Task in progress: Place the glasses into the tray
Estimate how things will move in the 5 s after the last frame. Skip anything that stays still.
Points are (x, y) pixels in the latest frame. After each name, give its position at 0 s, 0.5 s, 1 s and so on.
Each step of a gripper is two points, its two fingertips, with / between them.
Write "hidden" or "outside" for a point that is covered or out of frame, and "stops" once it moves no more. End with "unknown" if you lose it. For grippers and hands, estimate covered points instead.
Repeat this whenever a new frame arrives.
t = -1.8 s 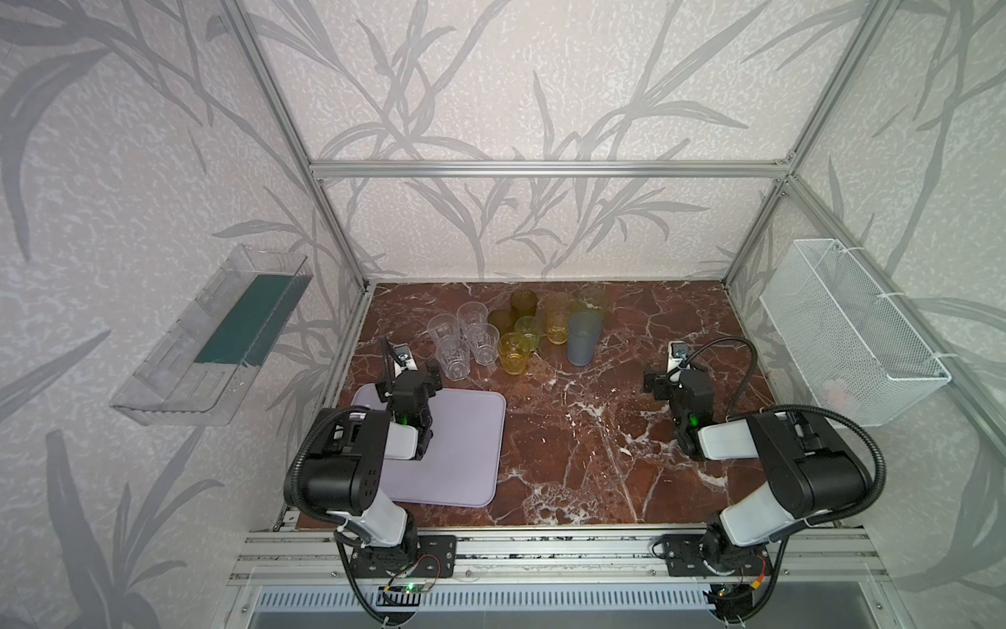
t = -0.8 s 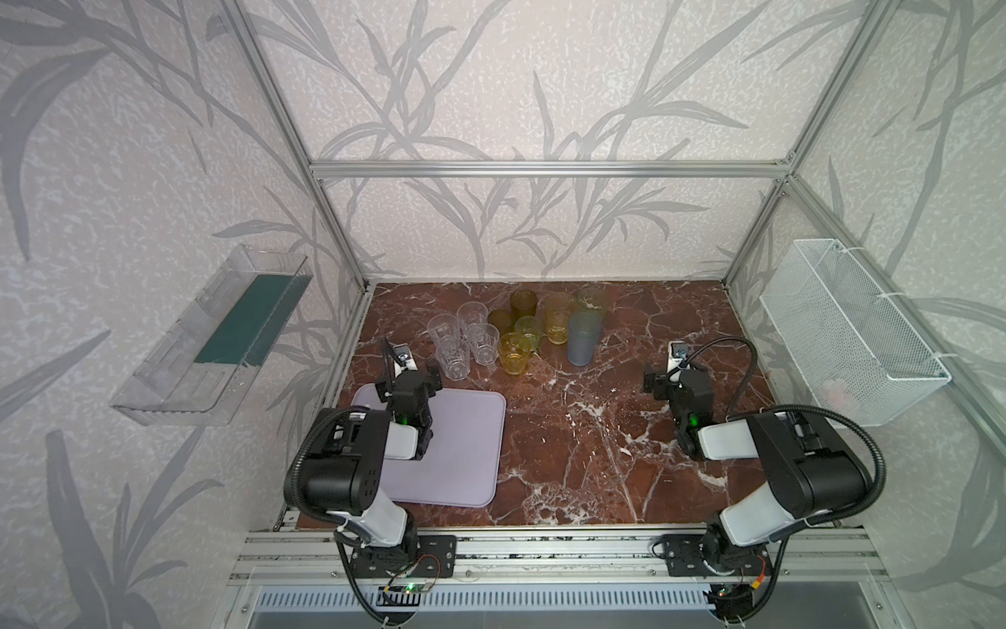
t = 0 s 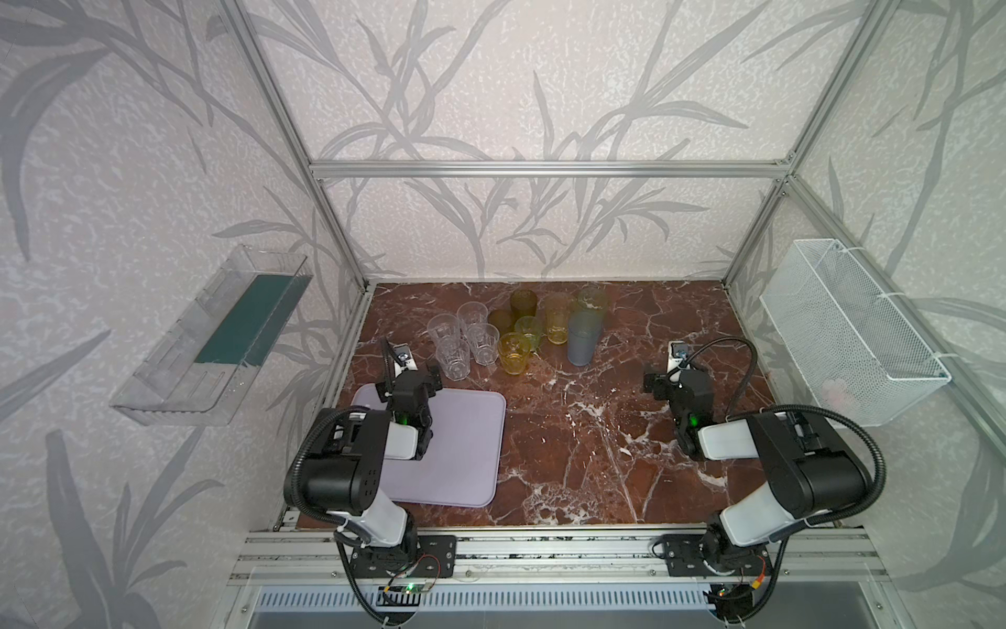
lilac tray: (420, 443) (420, 443) (420, 443) (420, 443) (420, 443) (420, 443) (420, 443) (420, 443) (430, 443) (455, 442) (495, 436)
robot's left gripper: (386, 371)/(425, 362) (384, 370)/(423, 360) (380, 364)/(422, 353) (384, 368)/(426, 359) (397, 370)/(440, 360) (426, 421)/(468, 416) (466, 443)/(506, 446) (489, 449)/(515, 452) (500, 454)/(515, 456) (530, 447)/(533, 448) (569, 442)/(585, 446)
robot's right gripper: (649, 363)/(689, 361) (650, 363)/(690, 361) (648, 366)/(689, 364) (650, 359)/(692, 357) (641, 350)/(685, 348) (625, 400)/(660, 401) (626, 425)/(658, 428) (630, 444)/(662, 451) (636, 453)/(668, 463) (641, 457)/(674, 468) (644, 458)/(676, 471)

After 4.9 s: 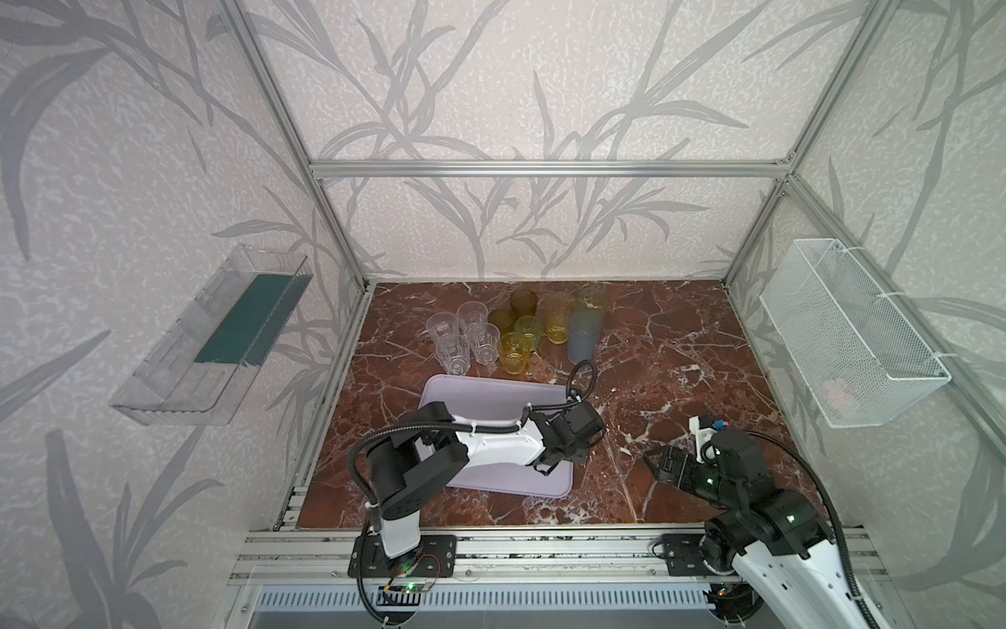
lilac tray: (495, 436) (497, 436) (497, 436) (497, 436) (497, 436) (497, 436) (498, 436) (506, 436) (530, 437) (549, 437) (557, 437)
robot's left gripper: (571, 443)/(577, 444) (546, 430)/(586, 441) (479, 418)/(522, 419) (455, 433)/(497, 433) (456, 439)/(498, 439) stops
robot's right gripper: (643, 457)/(676, 470) (641, 461)/(671, 475) (609, 456)/(636, 465) (576, 438)/(600, 446) (571, 436)/(585, 441) (572, 436)/(586, 439) (571, 437)/(580, 438) (580, 437)/(584, 437) (606, 436)/(610, 436) (628, 435)/(632, 436) (636, 434)/(645, 435)

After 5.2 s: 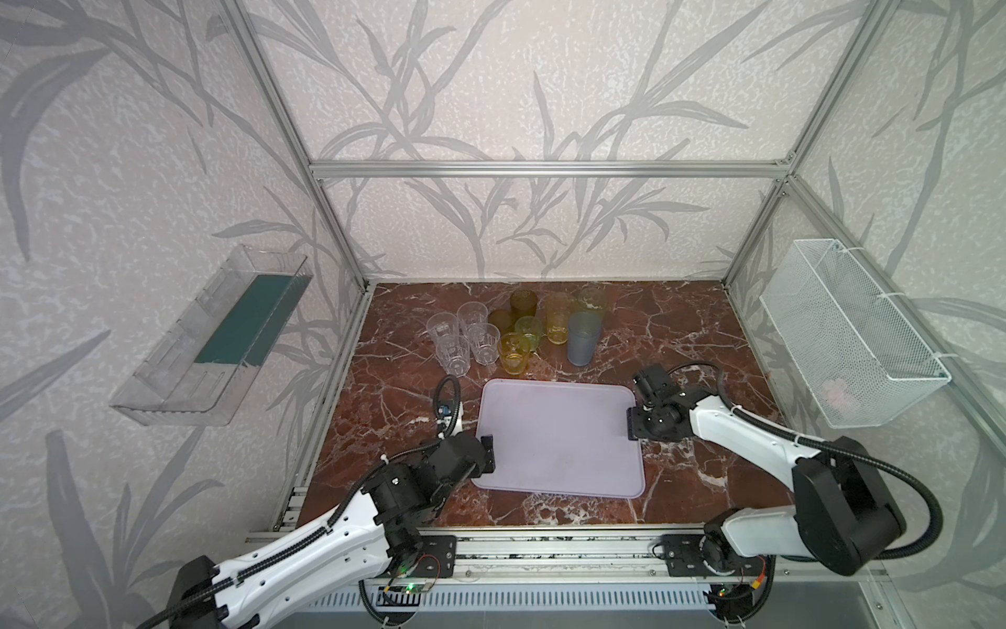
robot's left gripper: (448, 440)/(490, 438) (446, 409)/(488, 404) (423, 391)/(465, 380) (402, 388)/(442, 372) (395, 384)/(433, 367) (410, 367)/(437, 353) (424, 358)/(441, 350) (435, 353)/(441, 350) stops
robot's right gripper: (630, 429)/(658, 431) (629, 414)/(667, 416) (621, 431)/(653, 432) (618, 427)/(649, 428) (616, 416)/(647, 417) (618, 412)/(649, 412) (622, 416)/(654, 418) (625, 419)/(658, 421) stops

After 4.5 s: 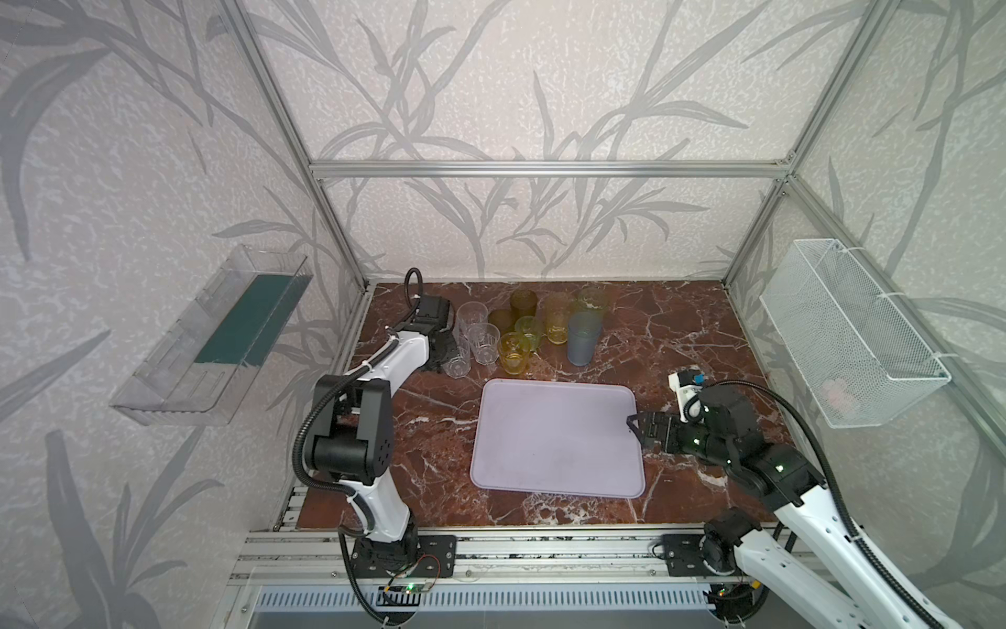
clear glass: (454, 357) (453, 360) (450, 363) (460, 386) (471, 416) (479, 442) (479, 449) (480, 453) stops
robot's left gripper: (439, 356)/(441, 355) (438, 357)/(439, 357) (432, 361)/(433, 360) (440, 383)/(442, 383) (458, 422)/(460, 421) (463, 443)/(465, 443) (463, 450)/(464, 450) (461, 451)/(463, 451) (467, 453)/(468, 453) (442, 438)/(485, 435) (429, 391)/(474, 383)
robot's right gripper: (628, 420)/(662, 423) (628, 421)/(662, 424) (628, 422)/(662, 426) (622, 423)/(654, 429) (621, 427)/(652, 434) (619, 433)/(647, 443) (616, 431)/(643, 443) (614, 431)/(640, 442) (614, 431)/(640, 443) (615, 434)/(642, 446) (617, 427)/(642, 438)

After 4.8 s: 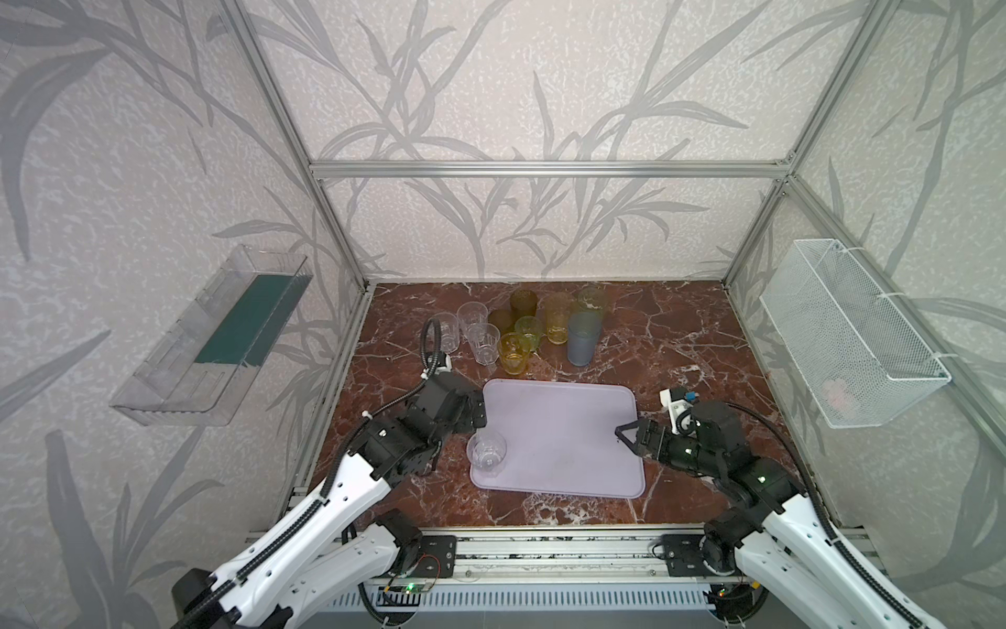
clear glass: (443, 333) (443, 333) (443, 333) (443, 333) (443, 333) (443, 333) (443, 333) (443, 334) (439, 338) (444, 351) (459, 366)
robot's left gripper: (434, 402)/(479, 397) (421, 370)/(463, 359) (402, 360)/(441, 346) (387, 351)/(423, 336) (398, 349)/(425, 337) (409, 342)/(430, 332) (415, 336)/(431, 329) (424, 332)/(427, 331) (425, 336)/(426, 336) (420, 350)/(421, 349) (437, 366)/(438, 365)
robot's right gripper: (616, 431)/(642, 442) (618, 420)/(644, 430) (618, 419)/(647, 429) (619, 408)/(650, 417) (618, 409)/(648, 421) (618, 409)/(648, 421) (617, 409)/(647, 422) (617, 409)/(647, 423) (618, 414)/(647, 427) (617, 423)/(643, 438) (615, 423)/(641, 438)

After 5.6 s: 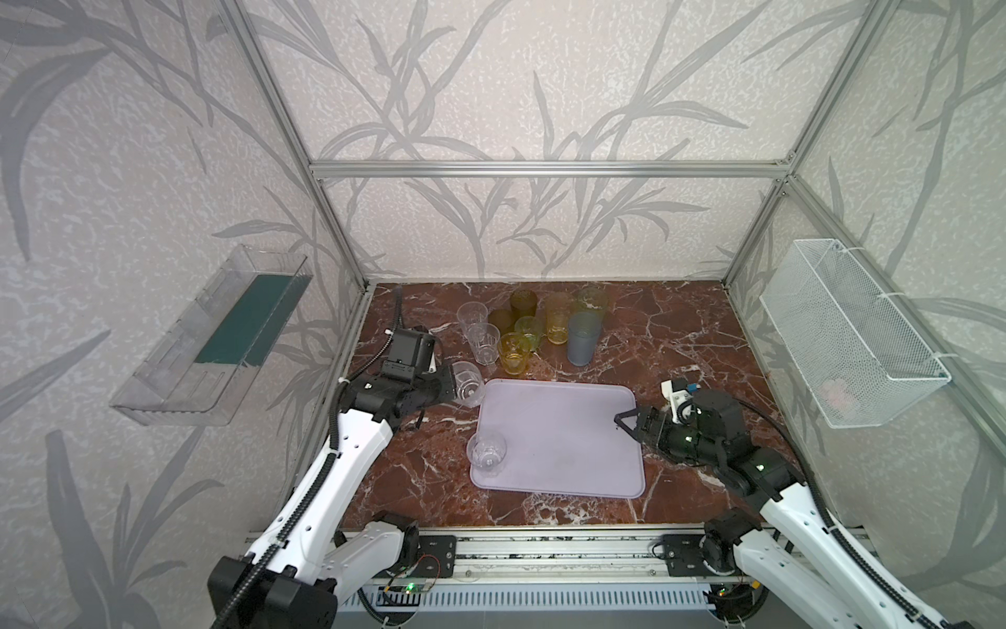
clear glass: (465, 384) (476, 394) (485, 402) (489, 406) (491, 410) stops
robot's left gripper: (447, 384)/(448, 384) (457, 398)/(459, 398) (469, 402)/(471, 402) (475, 406)/(476, 406) (475, 410)/(476, 410) (476, 414)/(477, 414) (476, 414)/(477, 414) (478, 414)/(479, 414) (456, 413)/(497, 412) (450, 389)/(492, 385) (444, 396)/(485, 391)
robot's right gripper: (616, 418)/(640, 435) (621, 423)/(644, 439) (621, 427)/(645, 442) (623, 430)/(647, 446) (624, 430)/(648, 447) (624, 432)/(649, 449) (624, 433)/(649, 451) (623, 433)/(649, 451) (624, 432)/(649, 450) (632, 435)/(658, 451) (630, 416)/(660, 429)

